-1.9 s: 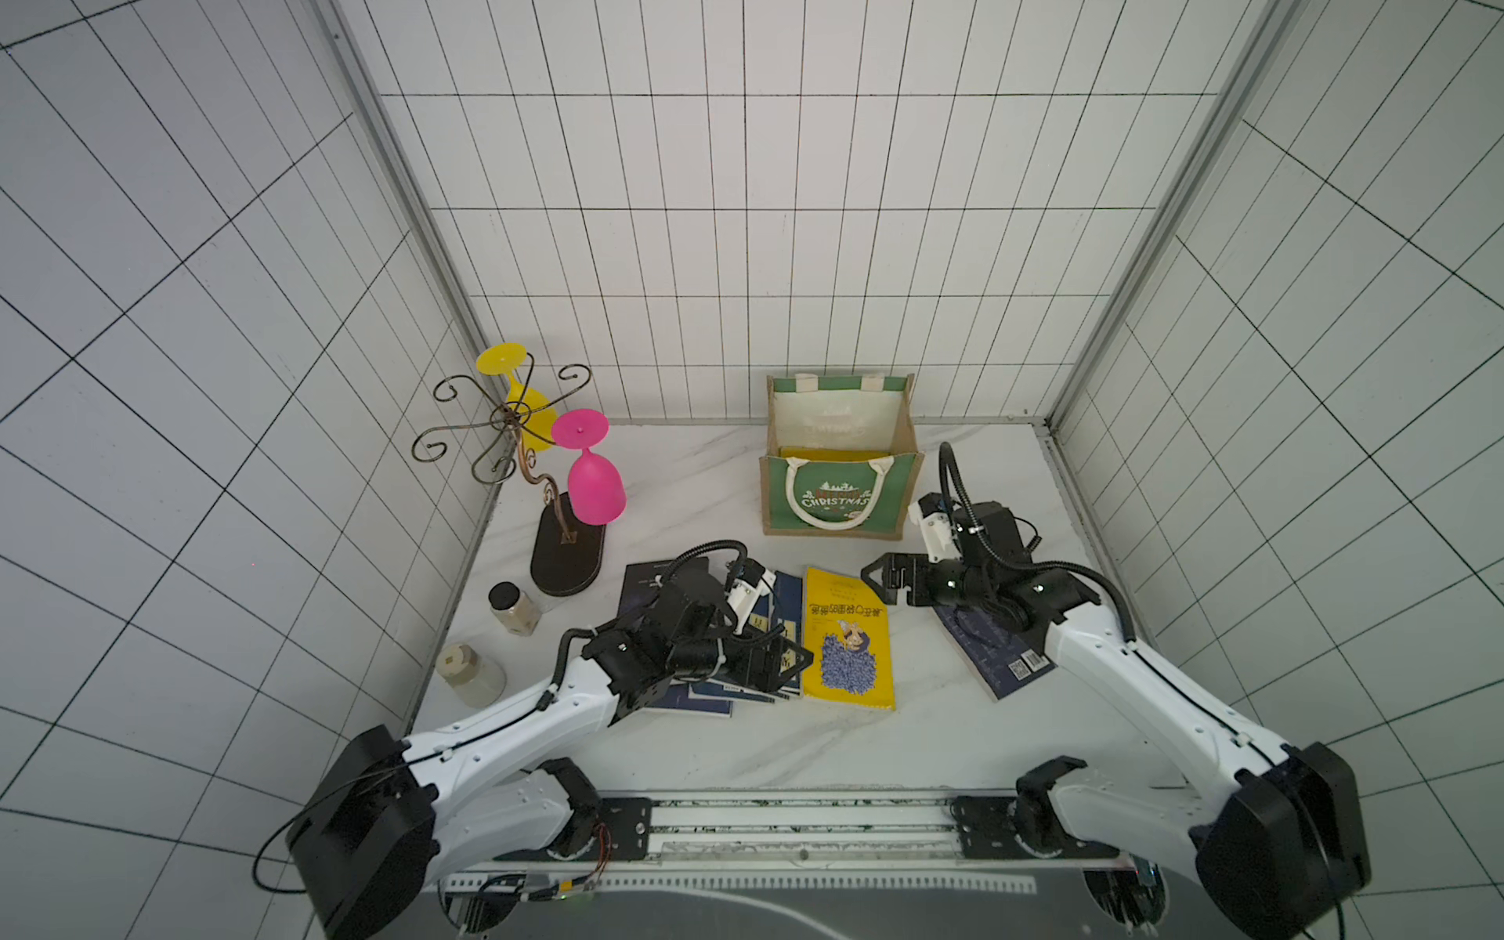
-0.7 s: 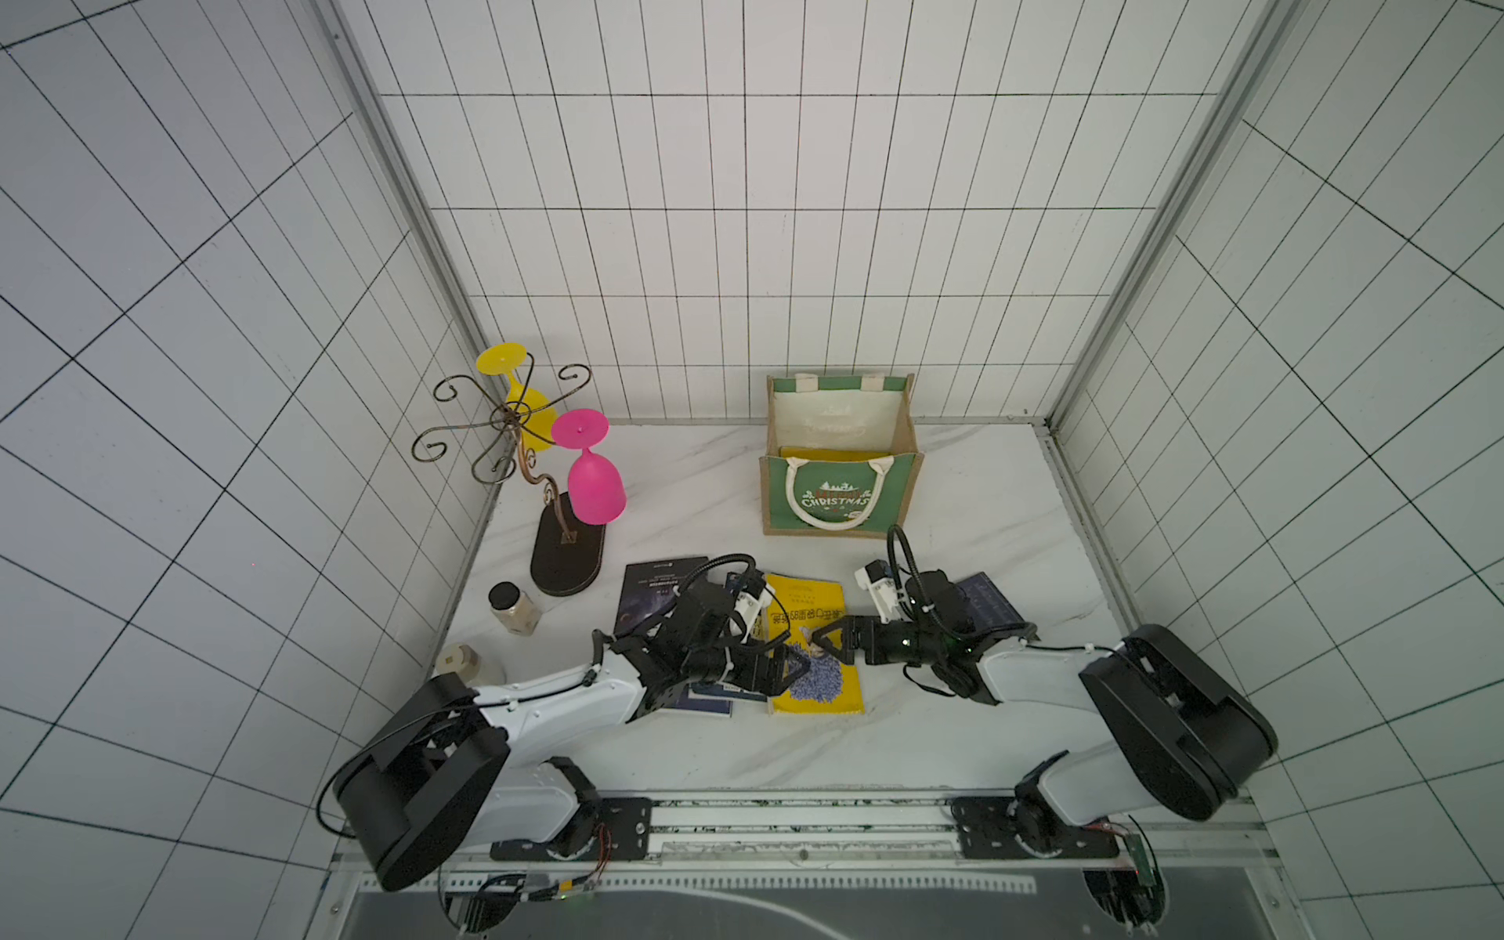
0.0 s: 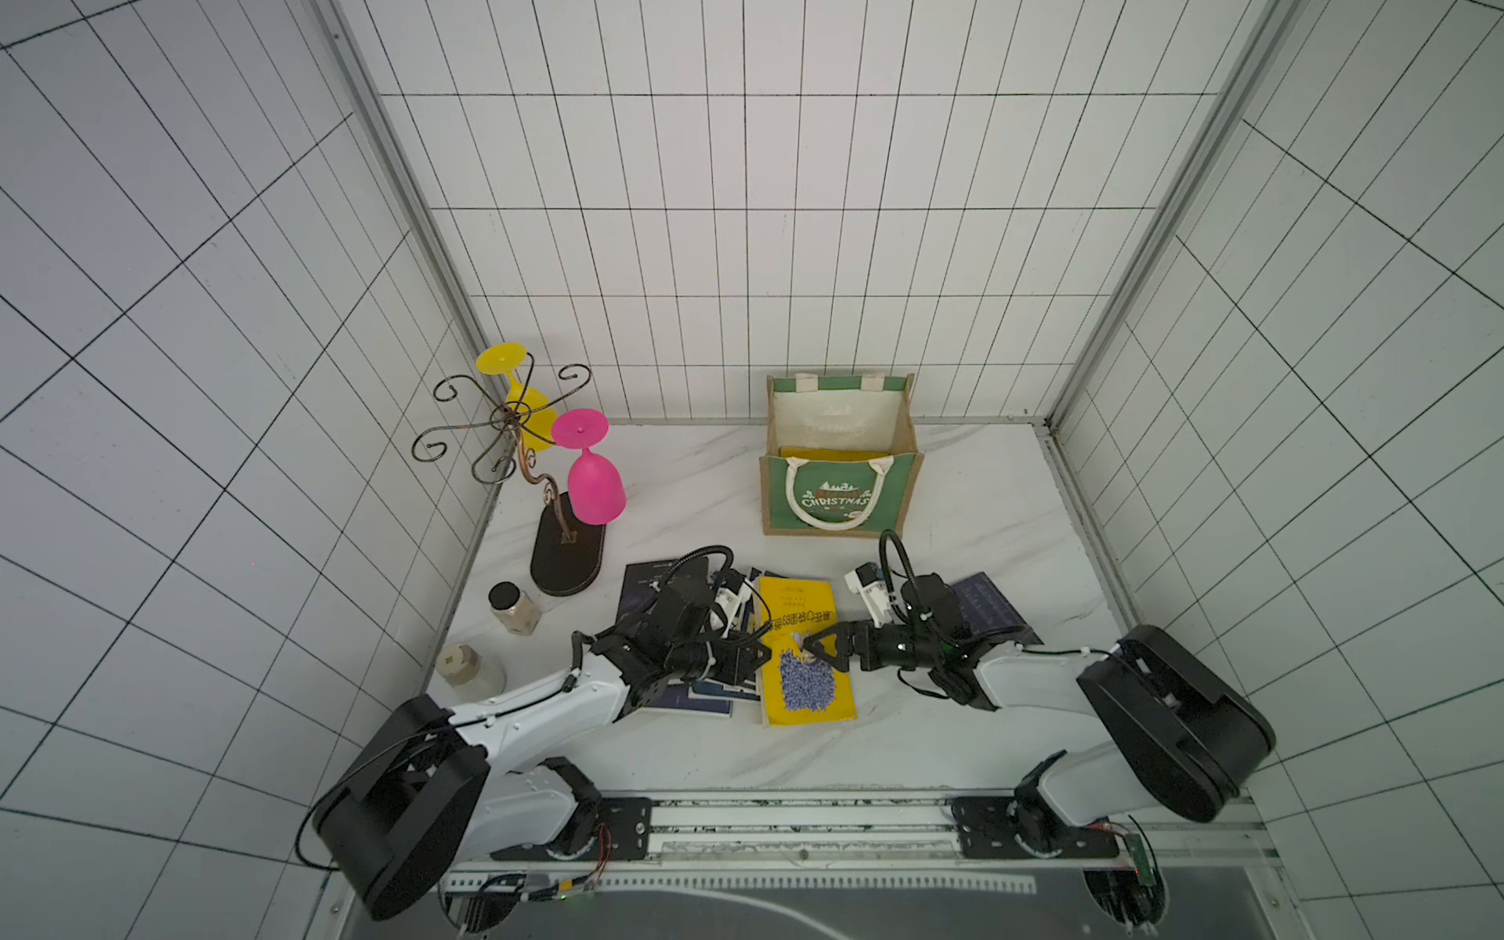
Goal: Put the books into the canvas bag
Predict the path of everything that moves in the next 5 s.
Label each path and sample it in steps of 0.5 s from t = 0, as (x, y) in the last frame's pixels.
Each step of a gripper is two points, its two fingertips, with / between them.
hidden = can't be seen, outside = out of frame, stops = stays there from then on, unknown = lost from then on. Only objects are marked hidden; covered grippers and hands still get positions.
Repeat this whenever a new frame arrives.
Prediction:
yellow illustrated book: (806, 649) (806, 646) (828, 644) (839, 649) (858, 591) (866, 561) (850, 569) (811, 576) (812, 598) (817, 602) (837, 513)
robot's left gripper: (763, 654)/(770, 655) (768, 651)/(772, 653) (788, 645)/(791, 648) (783, 637)/(802, 653) (783, 623)/(806, 645) (806, 590)/(817, 602) (793, 584)/(795, 587) (760, 593)/(762, 595) (762, 606)/(764, 609) (762, 610)/(764, 612) (748, 604)/(768, 619)
robot's right gripper: (802, 645)/(830, 640) (811, 644)/(835, 633) (830, 641)/(831, 625) (838, 647)/(838, 633) (864, 584)/(868, 576) (877, 563)/(875, 551) (864, 584)/(870, 565) (860, 610)/(860, 586) (878, 596)/(878, 573) (854, 576)/(854, 574) (862, 497)/(864, 495)

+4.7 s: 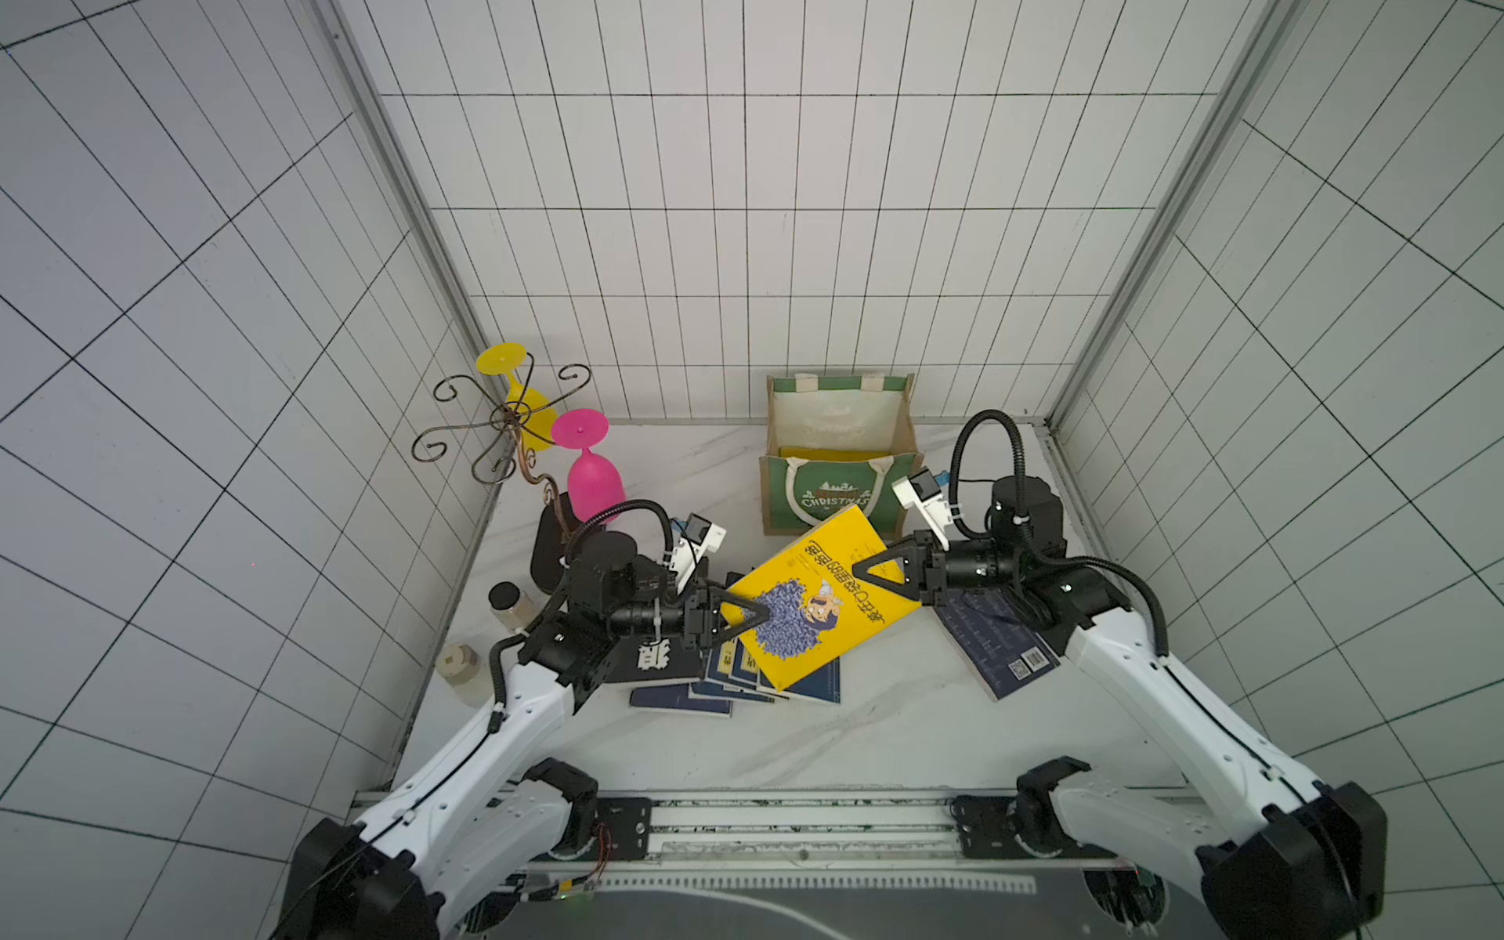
yellow illustrated book: (820, 597) (851, 439) (869, 369) (832, 397) (830, 422) (835, 439) (837, 452) (839, 466) stops
robot's left gripper: (760, 605)/(768, 614) (740, 610)/(766, 632) (741, 610)/(772, 646) (739, 608)/(770, 645) (735, 606)/(768, 644) (731, 603)/(765, 643) (729, 603)/(763, 641) (732, 605)/(768, 640) (743, 618)/(784, 643) (746, 626)/(790, 639) (745, 644)/(791, 652)
robot's right gripper: (854, 568)/(854, 565) (886, 408)/(889, 408) (900, 356)/(904, 359) (860, 383)/(865, 386) (855, 412)/(860, 415) (846, 418)/(856, 423) (839, 408)/(866, 423) (834, 404)/(876, 418) (863, 435)/(910, 434) (825, 599)/(865, 595) (805, 631)/(843, 631)

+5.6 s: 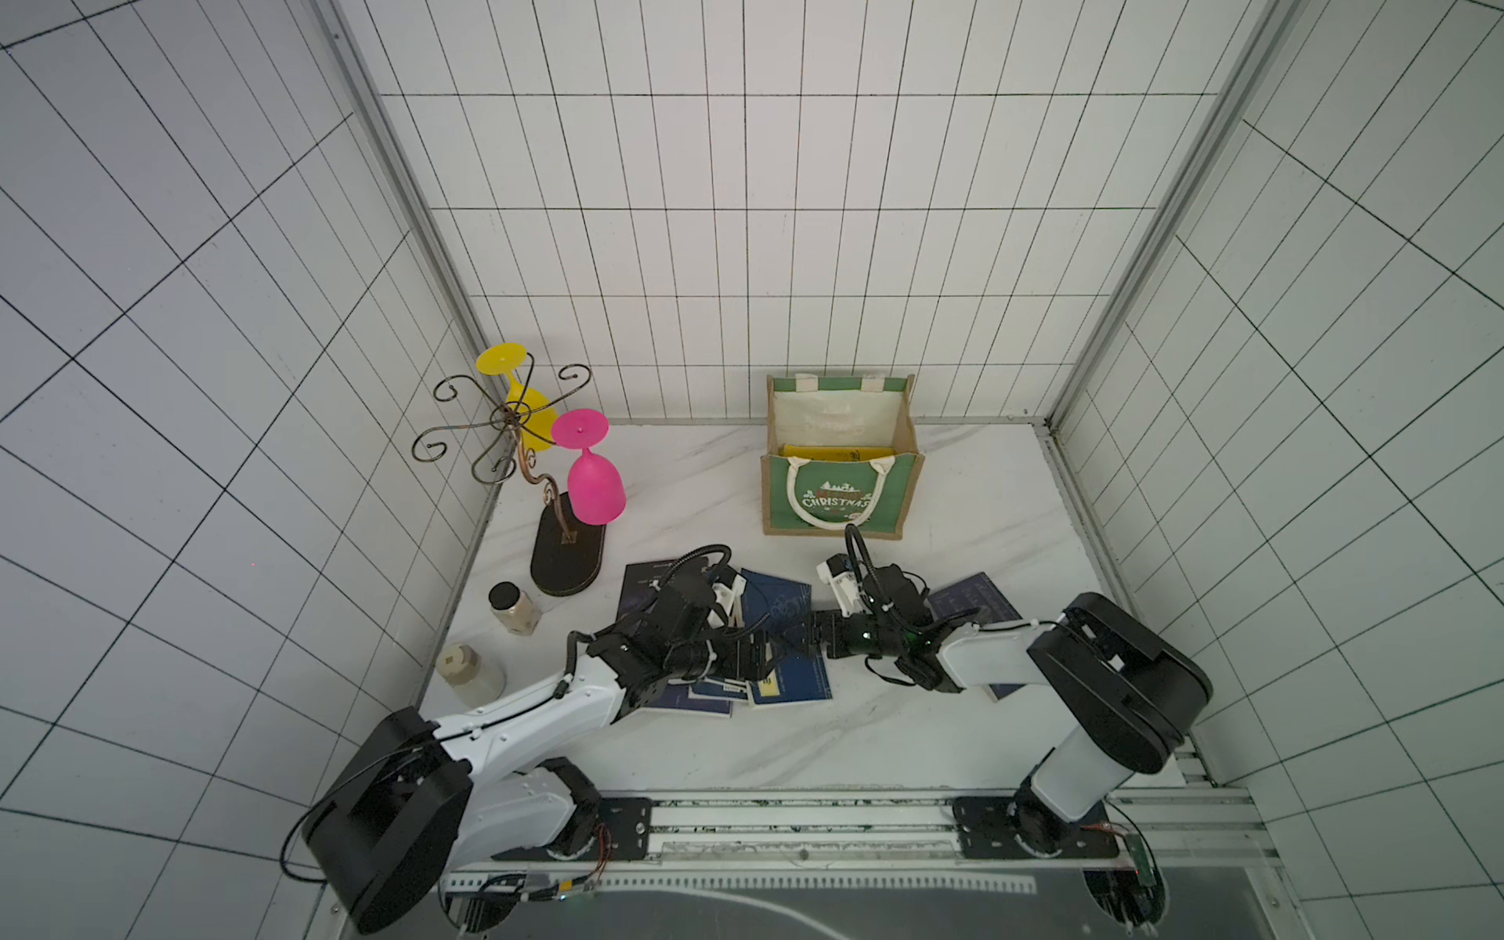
blue book with yellow label: (783, 637) (777, 641) (782, 646) (807, 657) (817, 674) (817, 649) (810, 584) (803, 568) (812, 470) (834, 394) (842, 416)
robot's left gripper: (740, 645)/(785, 649) (734, 647)/(765, 647) (738, 647)/(769, 648) (732, 603)/(772, 619) (757, 621)/(783, 649) (774, 637)/(776, 639) (744, 562)/(745, 564) (738, 559)/(739, 561) (712, 563)/(747, 587) (685, 576)/(731, 604) (683, 576)/(729, 605)
robot's right gripper: (775, 634)/(807, 631) (777, 652)/(802, 649) (781, 644)/(787, 641) (811, 649)/(812, 647) (822, 676)/(821, 674) (833, 671)/(827, 658) (847, 645)/(838, 620) (833, 613)/(833, 612) (842, 517)/(842, 516) (858, 416)/(860, 417) (876, 437)/(879, 437)

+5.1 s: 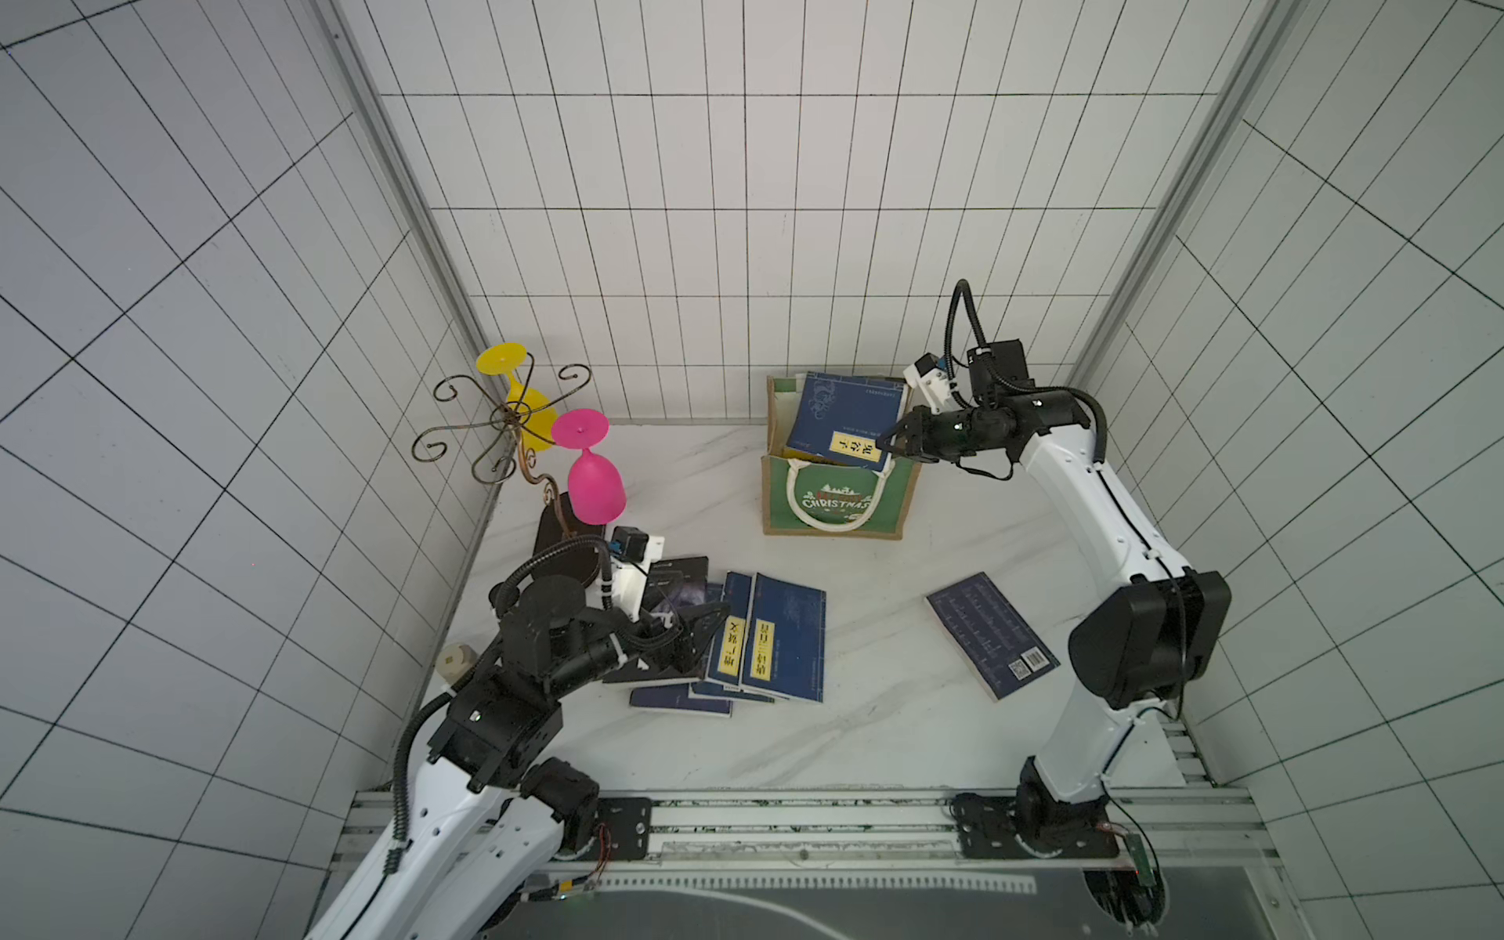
robot's left gripper: (683, 576)/(729, 605) (675, 573)/(722, 603) (672, 572)/(719, 602) (670, 572)/(717, 601) (668, 571)/(716, 599) (666, 570)/(714, 599) (665, 569)/(713, 597) (666, 568)/(715, 594) (673, 586)/(723, 587) (675, 602)/(722, 590) (724, 632)/(773, 630)
robot's right gripper: (880, 443)/(883, 443) (879, 444)/(882, 445) (863, 438)/(866, 439) (864, 439)/(867, 440) (857, 441)/(860, 441) (864, 439)/(867, 439) (857, 445)/(883, 448) (822, 440)/(874, 427) (823, 553)/(868, 536) (773, 639)/(814, 619) (800, 655)/(841, 646)

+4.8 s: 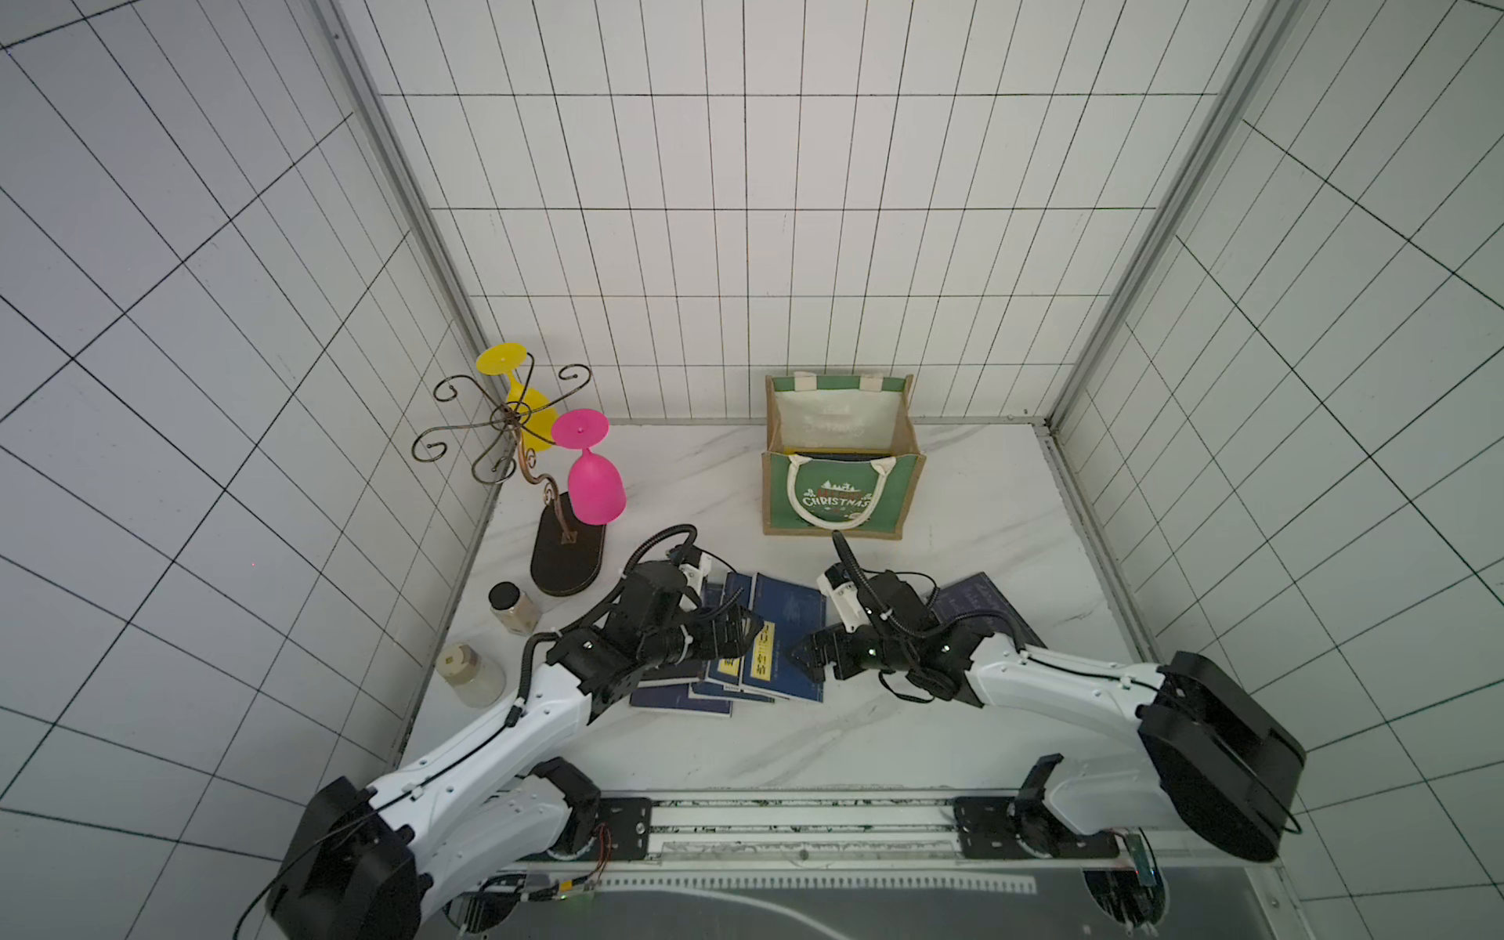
blue book with yellow label: (783, 637) (783, 637) (777, 637) (770, 637) (775, 635) (788, 652) (798, 660) (800, 648) (801, 572) (842, 420) (855, 381)
robot's left gripper: (712, 624)/(760, 621) (731, 637)/(780, 634) (733, 640)/(779, 635) (752, 646)/(765, 644) (756, 633)/(759, 633) (774, 649)/(777, 650) (785, 673)/(787, 674) (775, 674)/(791, 684) (686, 591)/(733, 600) (667, 586)/(717, 596) (669, 587)/(719, 596)
robot's right gripper: (787, 652)/(829, 638) (800, 648)/(838, 641) (782, 650)/(810, 640) (779, 653)/(803, 644) (803, 639)/(822, 629) (827, 652)/(839, 643) (839, 655)/(842, 648) (839, 653)/(839, 653) (839, 557)/(841, 556) (883, 363)/(886, 363) (891, 374)/(894, 376)

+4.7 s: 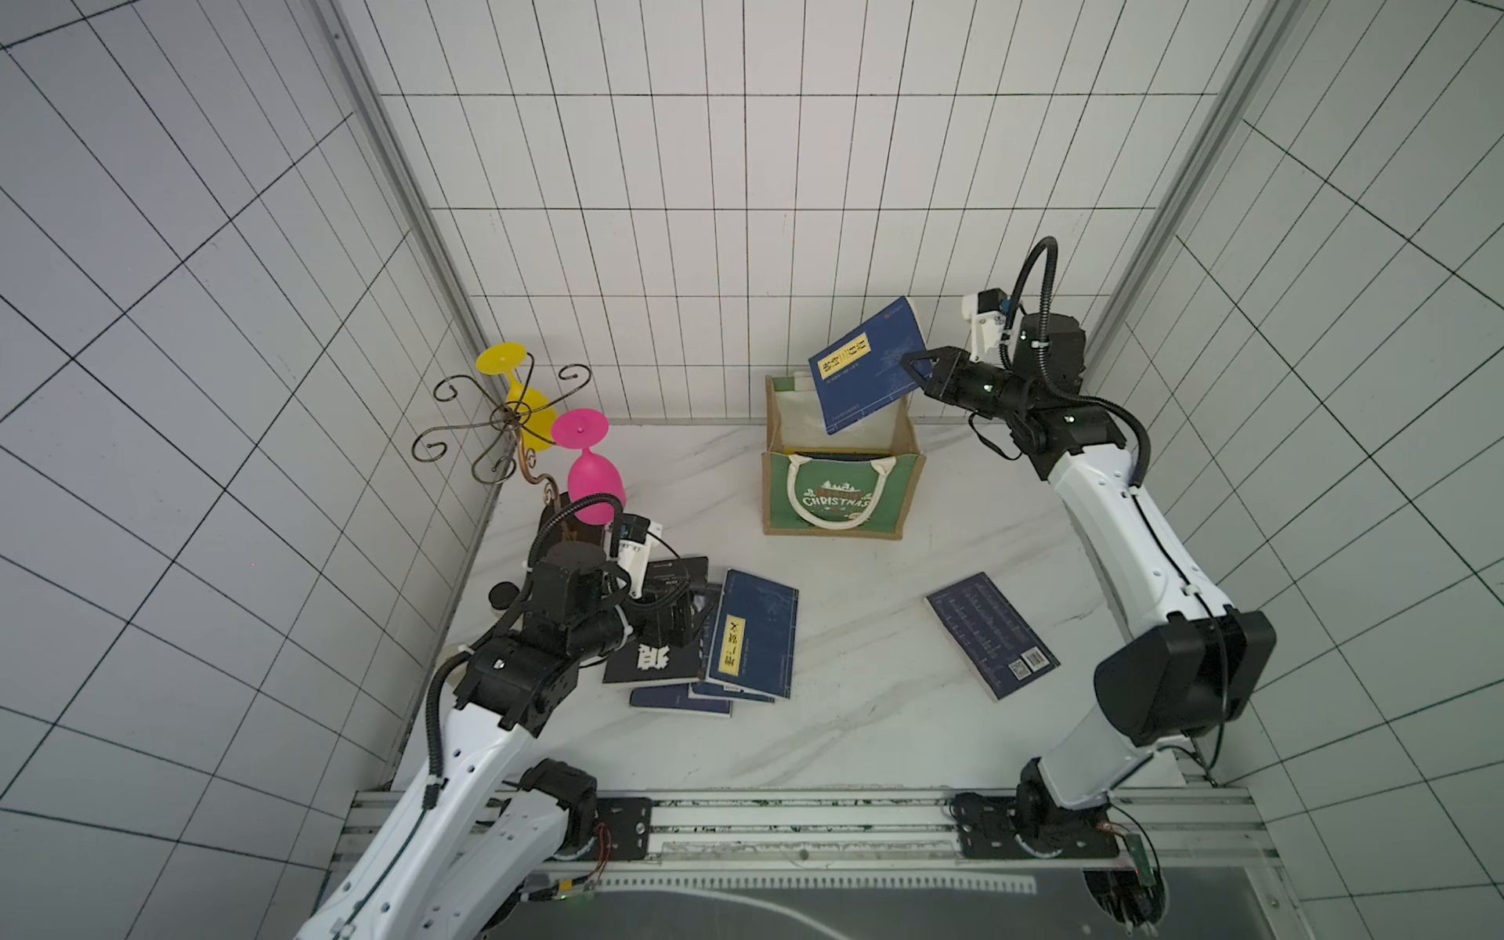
blue book with yellow label: (869, 364) (846, 392) (840, 420) (833, 435) (835, 451) (838, 467) stops
robot's left gripper: (667, 585)/(717, 596) (670, 587)/(720, 596) (672, 585)/(721, 594) (672, 584)/(721, 594) (672, 584)/(721, 594) (673, 585)/(722, 594) (689, 600)/(739, 605) (701, 634)/(750, 631) (716, 635)/(763, 633) (736, 637)/(768, 634) (733, 635)/(764, 632)
robot's right gripper: (903, 359)/(906, 360) (876, 386)/(880, 388) (867, 421)/(871, 422) (848, 426)/(852, 429) (840, 416)/(864, 431) (843, 394)/(890, 410) (809, 522)/(848, 520) (775, 606)/(810, 603) (769, 624)/(801, 627) stops

